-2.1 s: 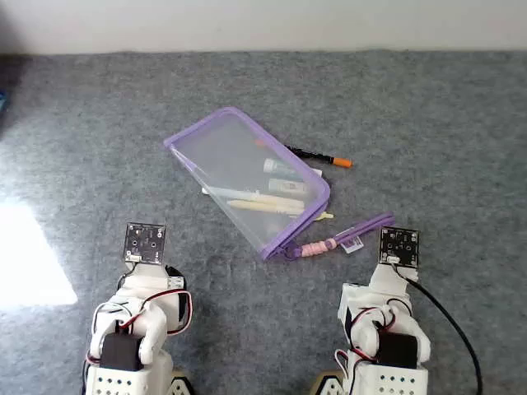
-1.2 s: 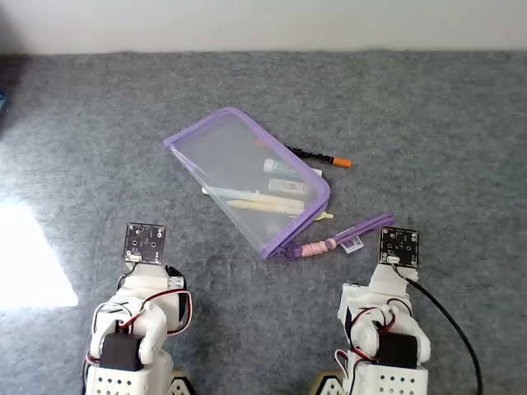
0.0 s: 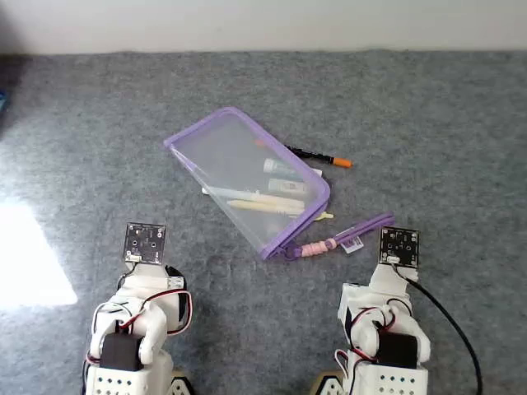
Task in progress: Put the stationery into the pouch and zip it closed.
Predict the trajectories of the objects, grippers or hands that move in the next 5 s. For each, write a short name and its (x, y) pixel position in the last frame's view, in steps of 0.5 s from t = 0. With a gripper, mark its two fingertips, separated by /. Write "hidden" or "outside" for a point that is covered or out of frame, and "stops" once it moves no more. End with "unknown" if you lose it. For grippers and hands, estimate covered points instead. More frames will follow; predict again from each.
right gripper: (382, 265)/(390, 265) (382, 265)/(390, 265) (380, 265)/(388, 264) (373, 265)/(381, 263) (355, 263)/(366, 256) (318, 251)/(340, 232) (304, 249)/(327, 225) (300, 244)/(321, 223) (299, 240)/(314, 225) (304, 238)/(313, 229) (308, 238)/(315, 232)

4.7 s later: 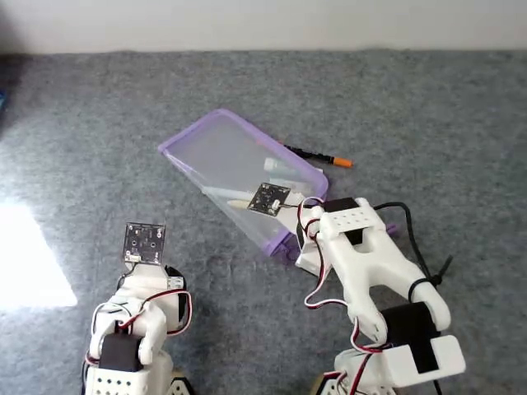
translucent purple zipper pouch: (246, 177) (245, 178) (245, 178) (246, 179) (248, 180) (235, 187) (225, 186) (222, 184) stops
left gripper: (153, 254)/(160, 256) (153, 254)/(160, 256) (153, 254)/(160, 256) (153, 254)/(160, 256) (153, 254)/(160, 256) (153, 254)/(160, 256) (153, 252)/(160, 254) (161, 233)/(195, 243) (170, 224)/(212, 241) (173, 219)/(206, 237) (188, 223)/(217, 239)
right gripper: (306, 237)/(314, 230) (310, 239)/(316, 234) (311, 239)/(318, 234) (313, 239)/(319, 233) (314, 238)/(321, 232) (287, 242)/(293, 235) (262, 236)/(267, 229) (253, 228)/(258, 222) (247, 229)/(252, 222) (247, 226)/(252, 219) (251, 223)/(257, 217)

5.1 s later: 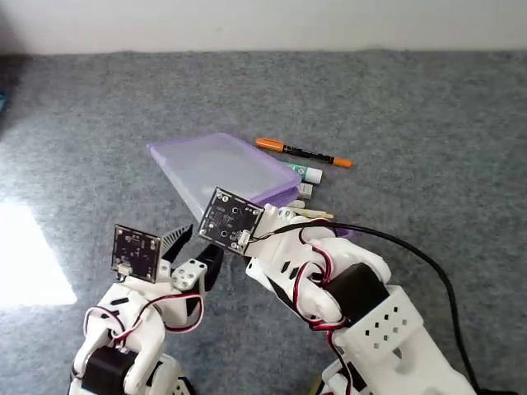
translucent purple zipper pouch: (221, 181) (218, 179) (215, 184) (211, 194) (208, 204) (194, 216) (194, 215) (193, 215) (193, 215) (193, 218) (193, 225)
orange and black marker: (303, 153) (303, 153) (311, 155) (324, 159) (338, 162) stops
left gripper: (192, 225)/(220, 240) (191, 220)/(209, 233) (180, 221)/(192, 230) (164, 226)/(173, 232) (147, 231)/(153, 233) (135, 244)/(142, 246) (137, 238)/(144, 240) (139, 231)/(145, 234) (141, 225)/(147, 228) (139, 234)/(145, 238) (133, 238)/(141, 241)
right gripper: (252, 223)/(258, 216) (253, 224)/(258, 218) (262, 220)/(268, 214) (279, 214)/(285, 208) (295, 207)/(301, 202) (289, 209)/(296, 204) (290, 209)/(296, 204) (290, 208)/(297, 204) (291, 208)/(297, 203) (303, 204)/(310, 198) (334, 218)/(367, 202)

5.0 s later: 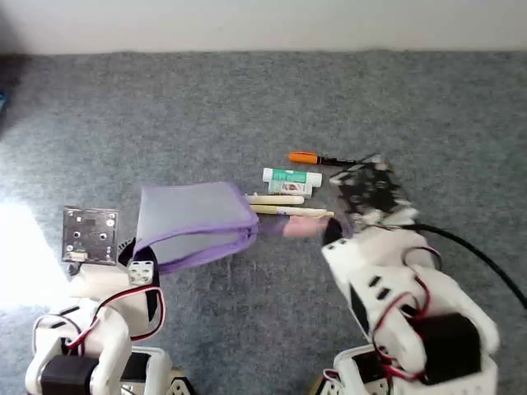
translucent purple zipper pouch: (194, 225) (174, 226) (162, 228) (162, 230) (162, 230) (162, 230) (163, 230) (163, 230) (161, 227) (161, 208) (158, 202)
orange and black marker: (338, 162) (338, 162) (338, 162) (338, 162) (338, 162) (332, 172) (341, 151) (337, 159) (282, 211) (212, 166) (145, 153)
left gripper: (135, 238)/(142, 241) (111, 236)/(118, 237) (100, 230)/(106, 230) (100, 235)/(107, 235) (100, 235)/(107, 235) (101, 236)/(107, 236) (103, 244)/(110, 243) (103, 248)/(110, 246) (99, 242)/(106, 239) (103, 222)/(110, 220) (101, 213)/(107, 211)
right gripper: (332, 218)/(365, 202) (355, 212)/(391, 196) (337, 180)/(369, 162) (326, 167)/(354, 149) (312, 172)/(332, 154) (316, 167)/(322, 161) (322, 144)/(328, 137) (313, 150)/(322, 140) (250, 198)/(268, 184) (178, 142)/(199, 130) (118, 127)/(141, 112)

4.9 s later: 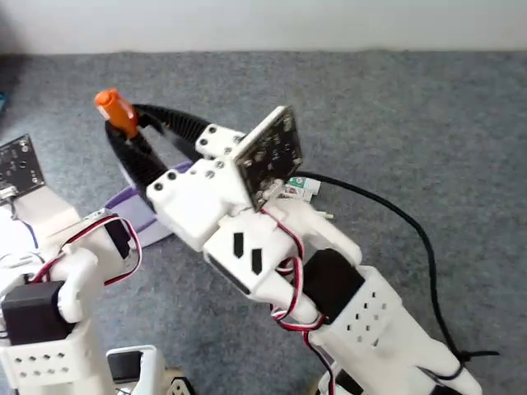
orange and black marker: (145, 151) (146, 167) (148, 182) (149, 197) stops
left gripper: (101, 213)/(108, 211) (97, 214)/(103, 212) (92, 215)/(98, 213) (87, 216)/(93, 215) stops
right gripper: (110, 124)/(132, 109) (170, 145)/(198, 130) (231, 166)/(265, 151) (292, 187)/(331, 171) (282, 189)/(311, 163) (282, 193)/(305, 165) (286, 194)/(306, 168) (290, 194)/(308, 170) (292, 184)/(310, 162) (291, 161)/(312, 137) (221, 161)/(253, 133)

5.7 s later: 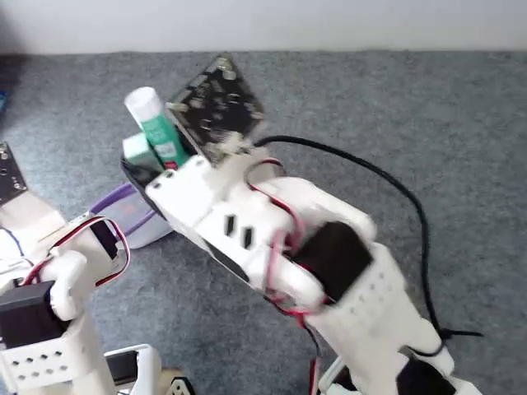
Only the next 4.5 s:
green and white glue stick: (161, 136) (148, 142) (135, 148) (124, 148) (117, 143) (118, 151) (122, 156) (126, 162) (128, 171) (139, 172)
pale green eraser in sleeve: (146, 160) (134, 164) (123, 168) (113, 168) (106, 164) (106, 170) (109, 174) (112, 179) (115, 186) (125, 188)
right gripper: (124, 160)/(170, 128) (114, 164)/(157, 133) (103, 168)/(144, 138) (94, 167)/(133, 138) (88, 163)/(126, 133) (88, 169)/(128, 140) (89, 169)/(128, 141) (90, 169)/(128, 142) (92, 176)/(129, 149) (98, 175)/(130, 139)

